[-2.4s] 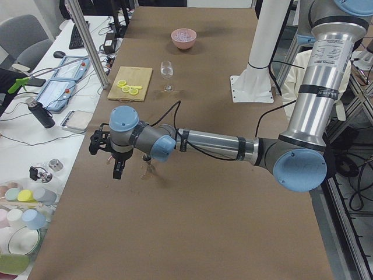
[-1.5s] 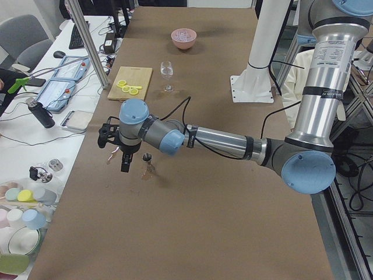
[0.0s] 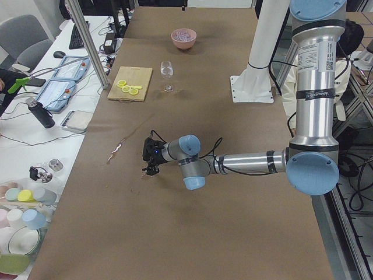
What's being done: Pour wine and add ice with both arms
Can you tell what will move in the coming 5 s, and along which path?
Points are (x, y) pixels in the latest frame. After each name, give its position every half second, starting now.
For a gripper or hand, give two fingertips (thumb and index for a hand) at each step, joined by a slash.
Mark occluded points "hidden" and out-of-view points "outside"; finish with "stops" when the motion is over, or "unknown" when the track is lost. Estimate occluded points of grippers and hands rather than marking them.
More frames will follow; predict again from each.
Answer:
steel jigger: hidden hidden hidden (149, 163) (149, 163) (148, 162) (148, 159) (147, 156) (144, 134) (141, 98) (152, 83)
hand on the right: outside outside outside (320, 92)/(319, 96) (319, 93)/(318, 96) (318, 93)/(317, 97) (319, 93)/(319, 97) (320, 93)/(320, 97) (322, 95)/(322, 99) (321, 102)/(320, 107) (320, 104)/(320, 110)
robot's left gripper: (143, 170)/(146, 153) (148, 169)/(150, 153) (151, 171)/(154, 156) (149, 171)/(152, 157) (146, 168)/(148, 159) (147, 166)/(148, 161) (147, 165)/(148, 162) (146, 159)/(147, 156) (142, 140)/(143, 137) (138, 101)/(139, 99) (149, 74)/(150, 73)
robot's right gripper: (183, 11)/(186, 7) (180, 20)/(182, 15) (179, 28)/(183, 23) (182, 32)/(185, 27) (185, 36)/(188, 30) (187, 39)/(189, 33) (188, 40)/(191, 34) (190, 41)/(192, 35) (192, 42)/(193, 36) (191, 43)/(192, 39) (191, 44)/(192, 40)

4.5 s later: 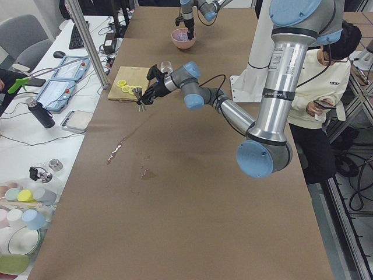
steel jigger: (140, 100) (152, 84) (163, 69) (165, 68) (165, 68) (164, 67) (163, 65) (163, 67) (164, 66) (164, 65) (165, 62)
hand on the right: (321, 101)/(320, 107) (320, 104)/(320, 110) (319, 107)/(320, 113) (326, 89)/(327, 91) (333, 68)/(335, 66) (331, 66)/(330, 63) (328, 64)/(325, 61) (329, 65)/(326, 62) (331, 66)/(328, 63) (331, 69)/(332, 65) (326, 81)/(327, 80)
robot's left gripper: (138, 104)/(139, 102) (148, 75)/(149, 74) (160, 72)/(161, 71) (163, 70)/(164, 70) stops

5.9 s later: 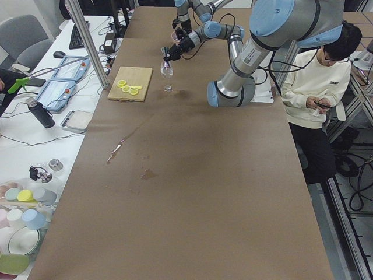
steel jigger: (166, 57) (162, 60) (154, 84) (145, 111) (137, 136) (137, 149) (139, 161) (143, 172) (143, 174) (143, 177) (143, 178)
clear ice cube: hidden hidden hidden hidden (184, 35) (179, 34) (173, 34) (165, 36) (158, 40) (157, 47) (159, 53)
hand on the left: (319, 100)/(322, 107) (318, 98)/(321, 104) (312, 109)/(314, 116) (305, 122)/(307, 130) (298, 134)/(300, 143) outside outside outside outside outside outside
hand on the right: (318, 101)/(319, 107) (320, 98)/(319, 104) (322, 95)/(321, 100) (325, 92)/(323, 96) stops
robot's left gripper: (164, 61)/(164, 63) (160, 63)/(161, 64) (144, 86)/(145, 86) (140, 117)/(141, 115) (135, 140)/(137, 138) (133, 149)/(134, 146) (140, 170)/(142, 167) (142, 176)/(143, 172) (142, 178)/(143, 174) (142, 180)/(143, 177) (143, 182)/(144, 179)
robot's right gripper: (190, 45)/(191, 41) (190, 44)/(191, 43) (190, 44)/(190, 43) (187, 40)/(188, 39) (184, 35)/(185, 34) (180, 32)/(181, 31) (171, 35)/(172, 34) (161, 38)/(163, 37) (154, 41)/(156, 40) (151, 49)/(153, 48) (153, 57)/(154, 56)

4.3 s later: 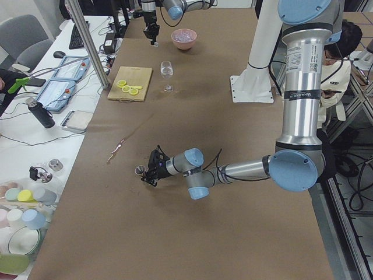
clear ice cube: (156, 44) (158, 51) (160, 58) (162, 61) (164, 61) (165, 65) (166, 69) stops
robot's left gripper: (142, 180)/(143, 176) (143, 182)/(144, 178) (142, 184)/(143, 180) (142, 184)/(143, 180) (143, 189)/(146, 178) (160, 195)/(164, 179) (175, 191)/(178, 174) (162, 184)/(166, 165) (160, 178)/(163, 159) (147, 170)/(151, 151) (141, 164)/(146, 145)
robot's right gripper: (152, 46)/(154, 45) (151, 54)/(153, 53) (156, 62)/(158, 61) (158, 62)/(160, 62) (159, 62)/(161, 62) (163, 63)/(164, 62) (163, 63)/(165, 62) (161, 62)/(167, 60) (157, 53)/(164, 50) (158, 38)/(162, 33) (165, 24)/(167, 19)

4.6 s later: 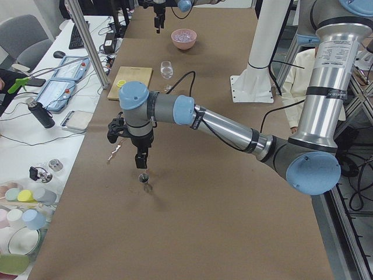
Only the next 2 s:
robot's left gripper: (145, 168)/(149, 149) (140, 163)/(145, 144) stops
robot's right gripper: (158, 35)/(162, 30) (168, 21)/(170, 16) (180, 9)/(181, 4) (190, 2)/outside (195, 2)/outside

